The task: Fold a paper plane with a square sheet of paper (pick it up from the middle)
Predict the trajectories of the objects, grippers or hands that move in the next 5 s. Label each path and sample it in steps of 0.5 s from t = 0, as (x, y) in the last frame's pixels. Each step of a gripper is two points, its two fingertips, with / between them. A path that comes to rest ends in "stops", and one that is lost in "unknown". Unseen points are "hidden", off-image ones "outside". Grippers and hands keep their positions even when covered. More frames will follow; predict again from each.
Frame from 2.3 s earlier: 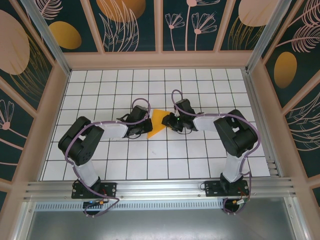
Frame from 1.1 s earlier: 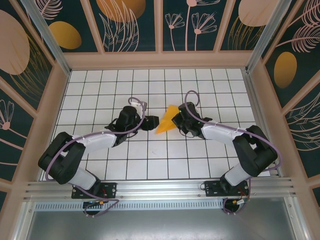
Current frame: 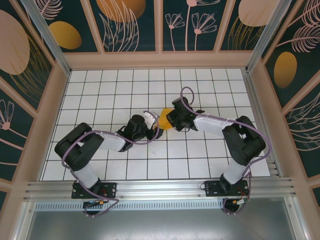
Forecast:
robot's left gripper: (155, 123)/(162, 128) (158, 125)/(163, 129) (160, 124)/(164, 128) (161, 125)/(162, 125) (163, 126)/(164, 127) (163, 128)/(164, 128) (162, 129)/(163, 129) stops
robot's right gripper: (169, 120)/(169, 120) (168, 120)/(168, 120) (167, 120)/(167, 120) (168, 115)/(172, 121) (174, 115)/(180, 119) (170, 121)/(174, 123) (167, 123)/(171, 126) (166, 121)/(171, 125) (165, 124)/(169, 128) stops

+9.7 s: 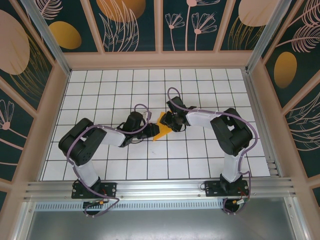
robot's right gripper: (164, 124)/(170, 128) (164, 124)/(170, 128) (164, 124)/(170, 128) (163, 124)/(170, 127) (163, 124)/(170, 127) (163, 122)/(169, 125) (161, 115)/(162, 115) (160, 123)/(160, 123) (164, 123)/(164, 123) stops

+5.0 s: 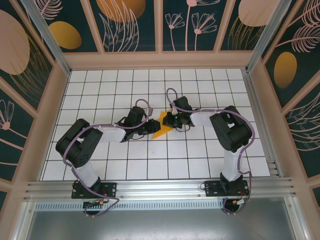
robot's left gripper: (159, 127)/(161, 127) (157, 133)/(160, 133) (157, 135)/(158, 135) (155, 137)/(156, 137) (154, 140)/(155, 140) (154, 133)/(156, 133) (157, 130)/(159, 130) (157, 132)/(157, 132) stops
robot's right gripper: (164, 123)/(164, 123) (164, 123)/(164, 123) (164, 123)/(164, 123) (164, 123)/(164, 123) (164, 123)/(164, 123) (164, 123)/(164, 123) (164, 123)/(164, 123) (164, 123)/(164, 123) (161, 125)/(161, 125) stops

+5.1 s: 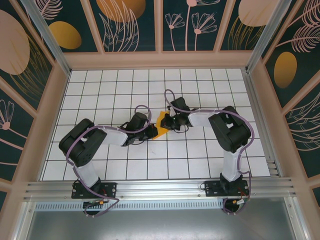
robot's left gripper: (157, 133)/(157, 132) (157, 133)/(157, 133) (157, 133)/(157, 133) (157, 133)/(157, 133) (157, 133)/(157, 133) (157, 133)/(157, 133) (156, 134)/(158, 133) (149, 128)/(155, 126) (151, 133)/(156, 131) stops
robot's right gripper: (162, 126)/(162, 126) (166, 121)/(166, 121) (171, 116)/(171, 116) (175, 109)/(175, 109) (163, 117)/(163, 117) (173, 113)/(173, 113) (176, 108)/(177, 108) (166, 113)/(171, 114) (165, 119)/(170, 121) (164, 120)/(169, 122) (163, 120)/(166, 121)

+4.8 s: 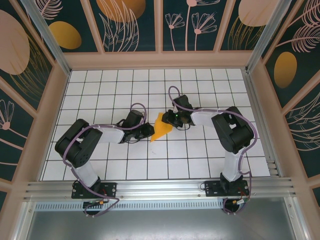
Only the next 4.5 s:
orange folded paper: (162, 125) (162, 124) (162, 124) (162, 121) (163, 114) (161, 108) (158, 109) (158, 110) hidden hidden
robot's left gripper: (152, 132)/(154, 131) (152, 132)/(155, 130) (151, 131)/(154, 130) (149, 130)/(153, 129) (144, 121)/(154, 117) (150, 116)/(155, 113) (154, 113)/(155, 112) (152, 114)/(153, 114) (129, 109)/(130, 109) (128, 113)/(129, 114)
robot's right gripper: (163, 120)/(167, 122) (164, 118)/(168, 121) (162, 117)/(165, 120) (162, 120)/(162, 120) (163, 108)/(163, 108) (160, 101)/(160, 101) (158, 103)/(158, 103) (161, 101)/(164, 104) (175, 100)/(185, 104) (180, 104)/(192, 110)

